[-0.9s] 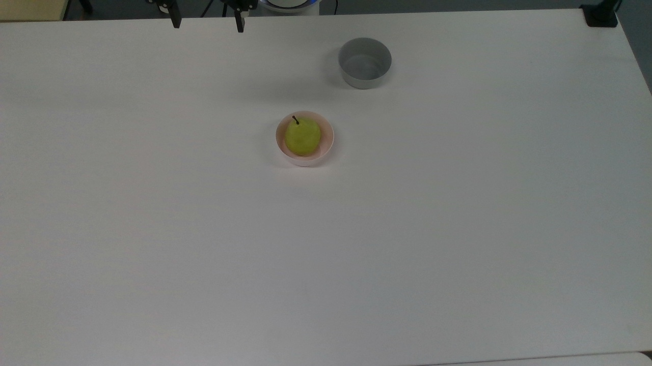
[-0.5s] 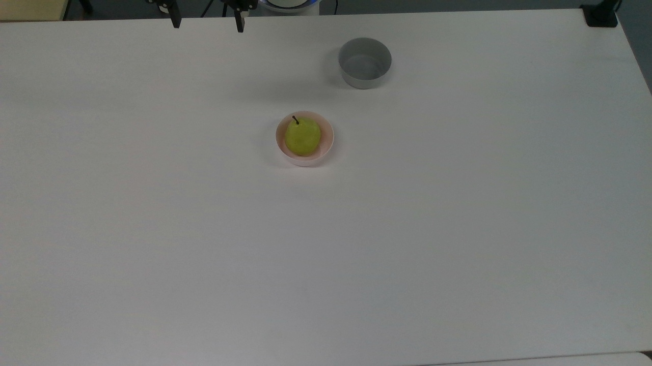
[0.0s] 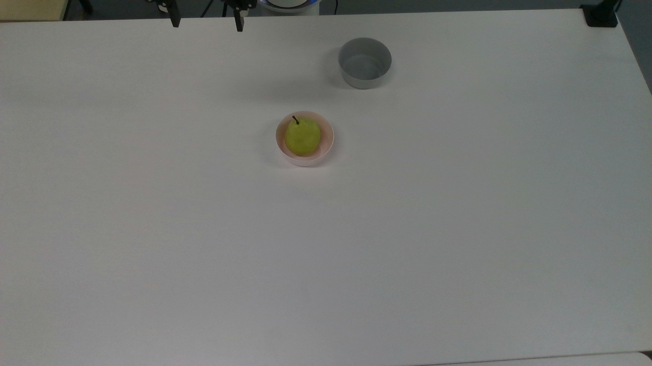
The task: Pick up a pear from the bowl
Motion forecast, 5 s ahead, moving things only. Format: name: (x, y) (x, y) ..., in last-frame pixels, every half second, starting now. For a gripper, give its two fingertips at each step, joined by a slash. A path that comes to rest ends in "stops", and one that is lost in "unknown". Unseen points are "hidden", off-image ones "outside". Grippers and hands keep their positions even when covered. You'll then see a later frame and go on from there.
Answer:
green pear: (303, 136) (303, 136) (303, 136) (303, 136) (303, 136) (303, 136) (303, 136) (305, 136) (305, 133) (292, 113) (247, 87)
robot gripper: (176, 26)/(240, 30) (177, 28)/(242, 30) (201, 41)/(263, 33) (237, 70)/(293, 57) (266, 104)/(317, 91) (285, 124)/(331, 111) (287, 136)/(329, 123) (290, 142)/(323, 131) (289, 140)/(322, 130) (274, 118)/(311, 109) (226, 92)/(268, 86)

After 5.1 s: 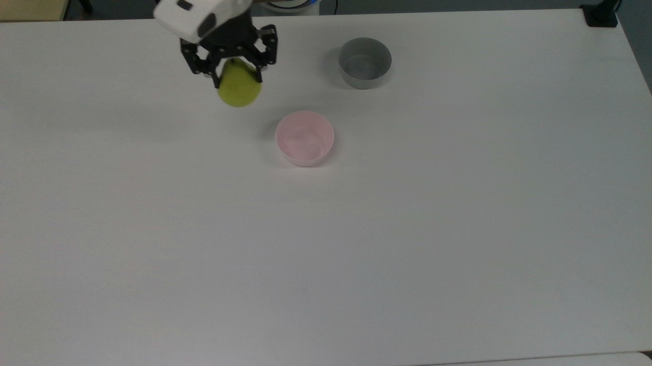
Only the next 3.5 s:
green pear: (238, 83) (176, 66) (144, 89) (141, 120) (147, 135) (149, 143) stops
robot gripper: (217, 87)/(260, 82) (153, 71)/(197, 64) (122, 96)/(165, 87) (119, 126)/(159, 116) (126, 140)/(164, 131) (121, 144)/(164, 136) (113, 119)/(167, 114) (117, 89)/(175, 87)

